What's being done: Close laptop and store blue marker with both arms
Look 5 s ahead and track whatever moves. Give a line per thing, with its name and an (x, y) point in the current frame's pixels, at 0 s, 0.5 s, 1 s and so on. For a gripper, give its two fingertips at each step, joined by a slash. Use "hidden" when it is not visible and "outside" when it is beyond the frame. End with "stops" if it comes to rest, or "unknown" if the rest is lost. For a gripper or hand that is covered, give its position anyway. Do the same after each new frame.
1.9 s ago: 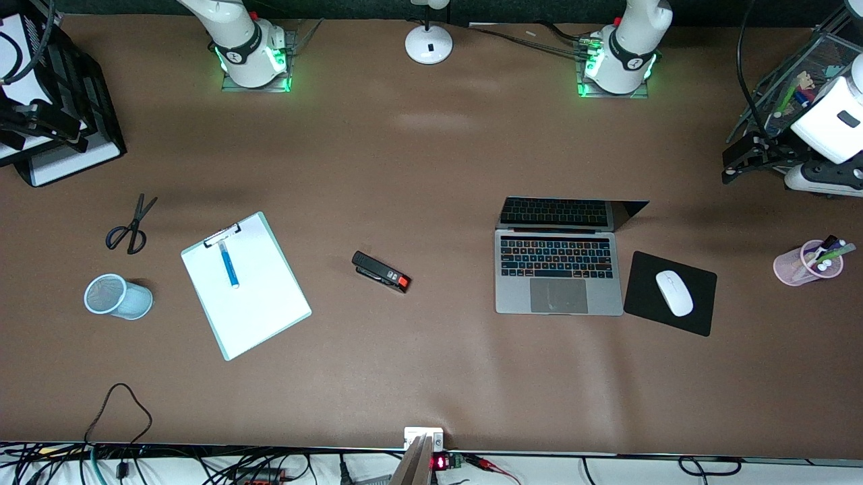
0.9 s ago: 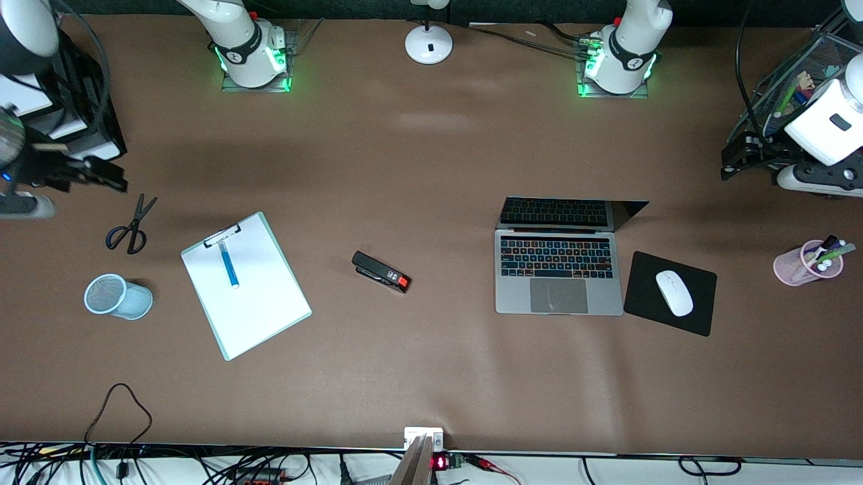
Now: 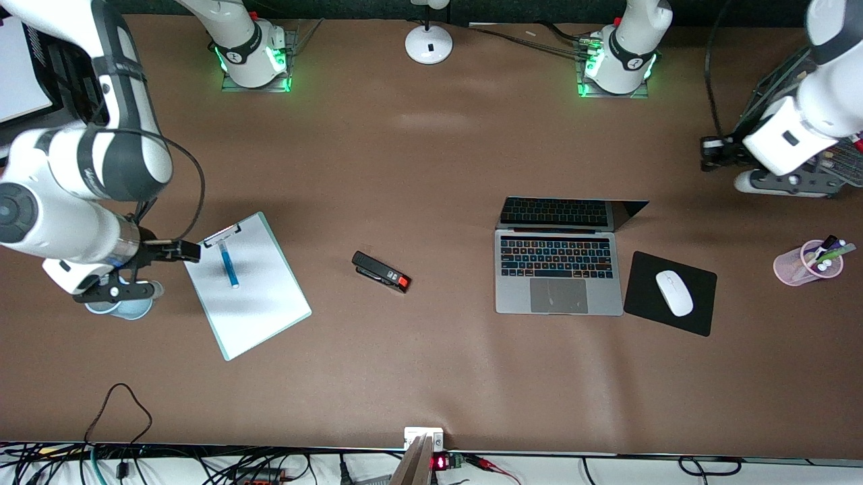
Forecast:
blue marker: (229, 264) (229, 264) (229, 264) (229, 264) (229, 264) (229, 264) (229, 264) (229, 264) (229, 264) (229, 264) (209, 275)
robot's left gripper: (703, 167)/(704, 167) (625, 159)/(626, 159) (581, 157)/(581, 157) (582, 179)/(582, 179) (574, 193)/(574, 193) (573, 205)/(573, 205) (576, 220)/(576, 221) (574, 240)/(575, 240) (570, 258)/(571, 258) (571, 278)/(571, 278) (566, 292)/(566, 292)
robot's right gripper: (151, 261)/(195, 258) (174, 281)/(215, 276) (189, 285)/(226, 272) (201, 290)/(235, 274) (212, 290)/(243, 275) (219, 288)/(242, 277) (226, 287)/(244, 278) (227, 287)/(241, 280) (230, 286)/(239, 281) (232, 286)/(238, 283) (219, 299)/(226, 296)

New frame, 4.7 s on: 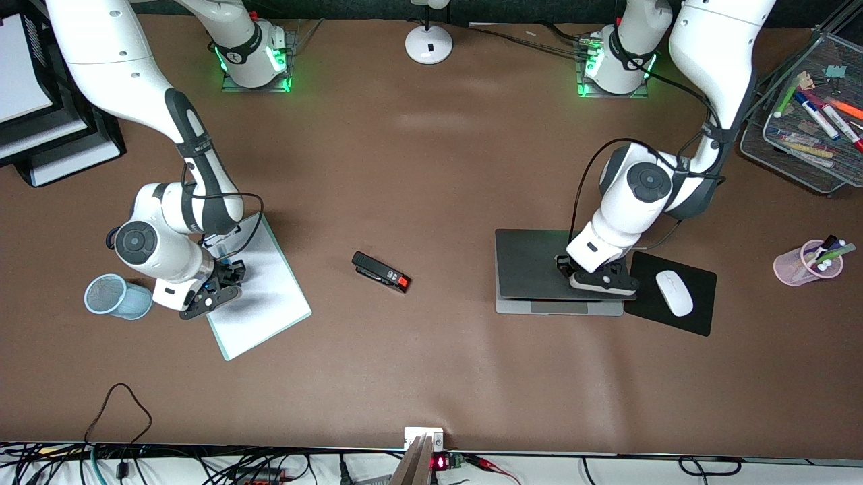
blue marker: (229, 265) (196, 282) (153, 295) (96, 295) (54, 275) (41, 259) (49, 261) (61, 268) (75, 273) (89, 280) (95, 285)
robot's left gripper: (570, 283)/(570, 283) (564, 295)/(564, 295) (559, 297)/(560, 297) (560, 301)/(560, 301) (559, 301)/(561, 302) (580, 289)/(582, 289) (623, 241)/(629, 241) (660, 206)/(700, 210) (695, 185)/(748, 192) (704, 183)/(758, 189) (695, 181)/(747, 188)
robot's right gripper: (231, 288)/(237, 285) (206, 305)/(214, 301) (149, 313)/(158, 308) (102, 306)/(112, 299) (69, 282)/(78, 273) (51, 261)/(57, 252) (39, 270)/(45, 261) (64, 272)/(69, 264) (80, 275)/(83, 267) (91, 283)/(95, 275) (98, 288)/(102, 281)

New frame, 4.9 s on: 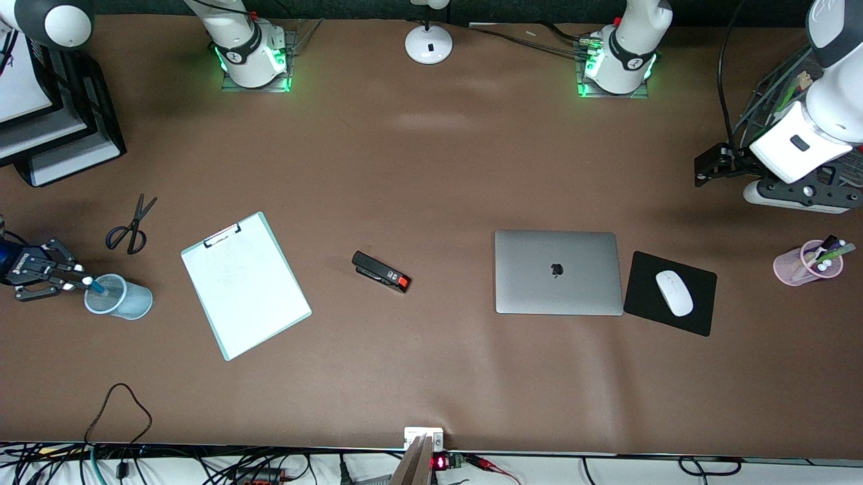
blue marker: (94, 284) (101, 286) (107, 288) (114, 292) (120, 296) stops
robot's right gripper: (95, 288)/(99, 280) (100, 292)/(104, 285) (110, 292)/(114, 285) (117, 293)/(120, 286) (103, 305)/(115, 281) (64, 300)/(83, 258) (47, 286)/(65, 239) (82, 278)/(98, 228) (95, 244)/(124, 201) (98, 207)/(144, 190) (32, 176)/(92, 171)

